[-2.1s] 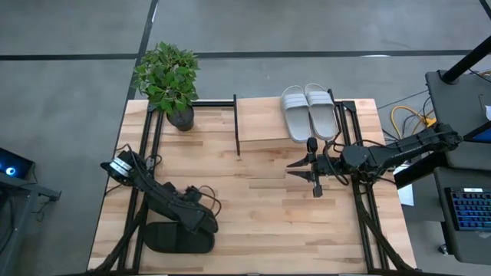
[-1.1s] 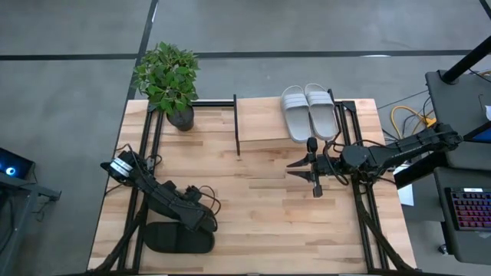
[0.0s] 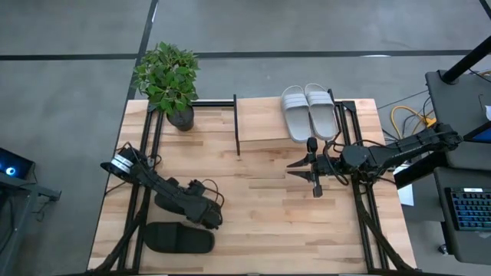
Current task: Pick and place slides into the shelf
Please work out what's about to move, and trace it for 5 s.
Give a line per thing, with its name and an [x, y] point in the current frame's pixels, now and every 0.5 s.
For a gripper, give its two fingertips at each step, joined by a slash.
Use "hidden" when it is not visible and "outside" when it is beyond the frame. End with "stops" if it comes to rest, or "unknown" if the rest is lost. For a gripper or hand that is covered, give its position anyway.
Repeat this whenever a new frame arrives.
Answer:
black slide sandal: [188, 208] [197, 204] [206, 197] [216, 197] [226, 203] [228, 208] [230, 210] stops
robot's left gripper: [178, 196]/[178, 196] [185, 190]/[185, 190] [194, 181]/[195, 181] [213, 177]/[213, 177] [231, 182]/[231, 182] [236, 188]/[236, 188] [240, 198]/[240, 198] stops
robot's right gripper: [287, 171]/[286, 167] [287, 171]/[286, 167] [287, 172]/[286, 167] [287, 171]/[286, 167] [287, 172]/[286, 168] [303, 200]/[298, 193] [301, 194]/[296, 182] [284, 208]/[280, 195] [274, 210]/[268, 196] [262, 209]/[257, 196] [260, 205]/[258, 197]

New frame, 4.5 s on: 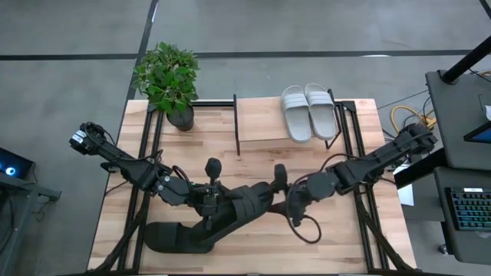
black slide sandal: [232, 211] [232, 212] [231, 212] [230, 209] [234, 201] [239, 179] [251, 160] [263, 141] [260, 142] stops
robot's left gripper: [242, 197]/[242, 198] [242, 198]/[242, 198] [242, 197]/[242, 197] [242, 185]/[241, 195] [233, 169]/[234, 188] [217, 154]/[220, 174] [218, 156]/[220, 176] [218, 146]/[224, 164] [216, 139]/[226, 154] [230, 151]/[234, 168] [236, 134]/[241, 147]
robot's right gripper: [262, 209]/[257, 196] [260, 205]/[258, 197] [259, 202]/[259, 200] [259, 201]/[259, 199] [264, 196]/[263, 194] [267, 182]/[267, 180] [280, 164]/[281, 162] [285, 156]/[286, 155] [281, 157]/[281, 156] stops

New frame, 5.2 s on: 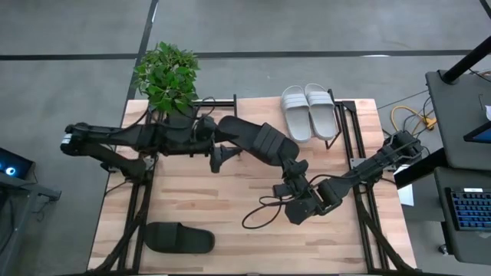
black slide sandal: [259, 140] [259, 140] [259, 140] [258, 141] [255, 141] [242, 143] [225, 147] [226, 151] [232, 156] [237, 160] [237, 161]
robot's left gripper: [239, 136]/[243, 148] [246, 137]/[251, 147] [259, 140]/[263, 150] [262, 145]/[262, 145] [260, 148]/[260, 148] [241, 150]/[241, 150] [225, 157]/[225, 157] [229, 162]/[229, 162] [231, 167]/[231, 167] [237, 169]/[237, 169] [237, 170]/[237, 170]
robot's right gripper: [279, 154]/[279, 153] [279, 154]/[279, 153] [279, 154]/[279, 153] [279, 154]/[279, 153] [279, 154]/[280, 152] [279, 155]/[280, 152] [281, 155]/[282, 153] [267, 170]/[268, 167] [262, 176]/[264, 169] [258, 173]/[260, 164] [253, 165]/[255, 156]

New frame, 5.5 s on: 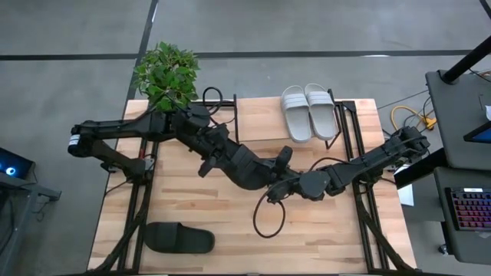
black slide sandal: [236, 159] [237, 157] [242, 150] [247, 141] [250, 134] [252, 130] [250, 128] [245, 128] [240, 127] [242, 127] [246, 129]
robot's left gripper: [237, 170]/[237, 170] [238, 169]/[238, 169] [239, 158]/[237, 165] [231, 141]/[231, 150] [235, 142]/[236, 152] [245, 144]/[246, 153] [245, 141]/[247, 149] [244, 143]/[246, 151] [239, 138]/[241, 146] [241, 139]/[243, 146] [235, 132]/[238, 139]
robot's right gripper: [252, 162]/[253, 158] [254, 157]/[254, 157] [261, 151]/[261, 151] [268, 145]/[268, 145] [269, 137]/[269, 136] [267, 138]/[267, 138] [267, 133]/[267, 133] [256, 135]/[256, 135] stops

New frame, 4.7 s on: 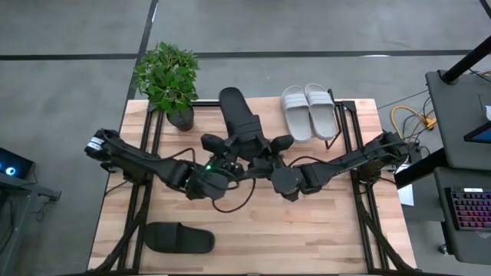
black slide sandal: [243, 126] [248, 131] [248, 132] [248, 133] [248, 133] [250, 134] [252, 135] [255, 132] [257, 128] [260, 122] [258, 117]
robot's left gripper: [238, 135]/[240, 141] [234, 131]/[238, 138] [235, 132]/[237, 136] [236, 134]/[236, 134] [236, 134]/[236, 134] [236, 133]/[236, 133] [236, 131]/[236, 131] [243, 130]/[243, 130] [247, 128]/[247, 128] [249, 124]/[249, 124] [250, 117]/[250, 117]
robot's right gripper: [256, 136]/[256, 136] [255, 142]/[255, 142] [254, 143]/[254, 143] [253, 144]/[253, 144] [253, 144]/[253, 144] [255, 143]/[256, 142] [273, 132]/[275, 130] [298, 118]/[301, 116] [301, 121]/[303, 119] [306, 119]/[308, 118] [307, 119]/[309, 117]

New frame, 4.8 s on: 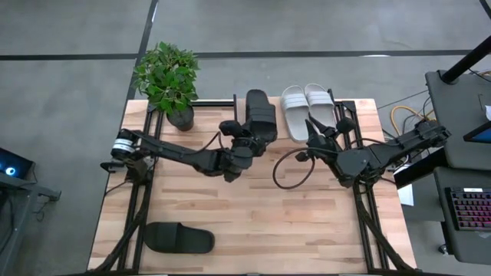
robot's left gripper: [251, 119]/[251, 119] [247, 115]/[247, 115] [247, 118]/[247, 118] [246, 118]/[247, 119] [246, 117]/[250, 123] [246, 120]/[249, 129] [246, 126]/[251, 135] [237, 147]/[237, 147] [231, 179]/[231, 179] [219, 179]/[219, 179] [218, 183]/[218, 183]
robot's right gripper: [307, 119]/[309, 117] [307, 119]/[309, 117] [307, 119]/[309, 117] [307, 119]/[309, 117] [307, 119]/[309, 117] [307, 119]/[309, 117] [305, 120]/[308, 118] [297, 137]/[298, 134] [287, 132]/[288, 130] [279, 112]/[279, 112] [272, 111]/[272, 111]

